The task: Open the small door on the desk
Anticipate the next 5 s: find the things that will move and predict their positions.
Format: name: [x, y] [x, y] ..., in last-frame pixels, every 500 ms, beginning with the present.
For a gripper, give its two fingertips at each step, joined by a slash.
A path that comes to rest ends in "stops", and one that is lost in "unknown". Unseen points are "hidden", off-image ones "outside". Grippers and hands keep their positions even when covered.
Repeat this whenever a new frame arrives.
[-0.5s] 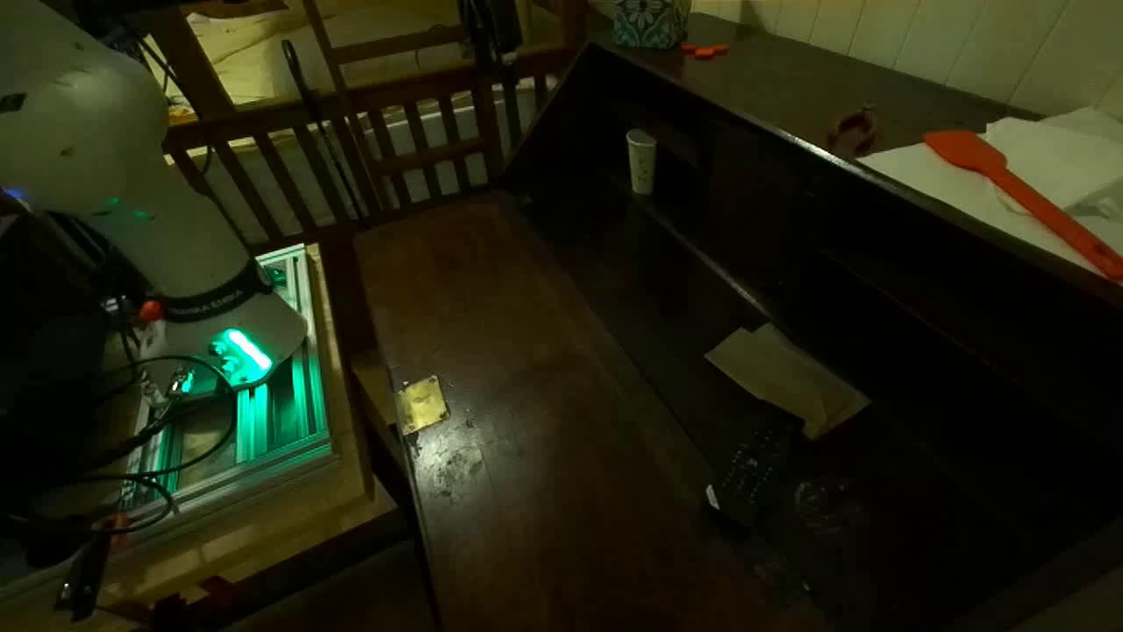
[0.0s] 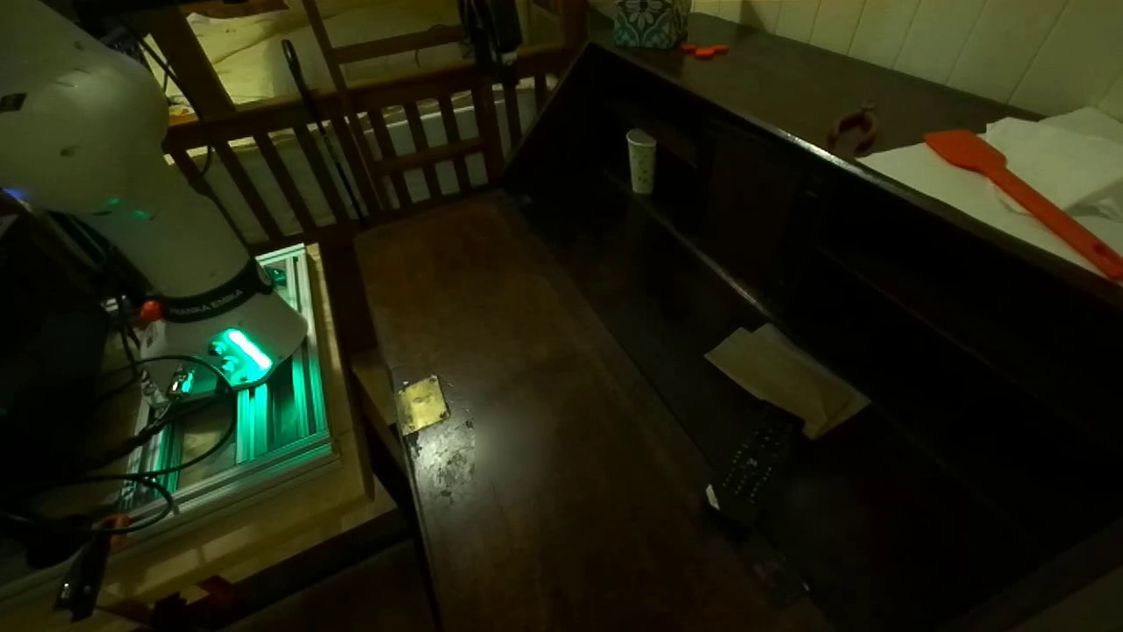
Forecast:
gripper: [513, 85]/[492, 76] [585, 89]/[571, 84] [637, 138]/[637, 138] [647, 145]/[647, 145] [678, 148]/[678, 148] [701, 139]/[701, 139] [705, 145]/[705, 145] [706, 146]/[705, 145] [711, 150]/[711, 150] [709, 152]/[709, 152] [681, 180]/[681, 180]

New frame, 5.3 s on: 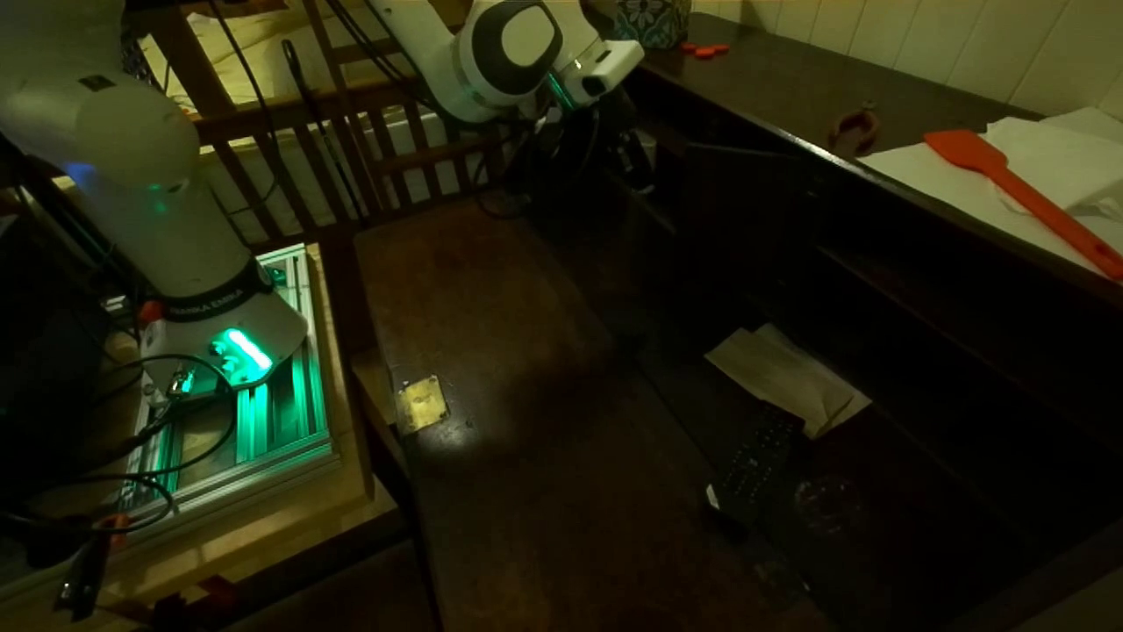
small dark wooden door: [735, 219] [735, 219] [735, 219] [735, 221] [734, 224] [737, 233] [741, 244] [747, 253] stops
gripper: [659, 200]/[659, 199] [655, 162]/[655, 162] [687, 139]/[687, 139] [701, 150]/[701, 150] [697, 163]/[697, 163] [705, 166]/[705, 166] [712, 194]/[712, 194] [713, 214]/[713, 214] [697, 214]/[697, 214] [611, 156]/[609, 154] [545, 105]/[531, 89]

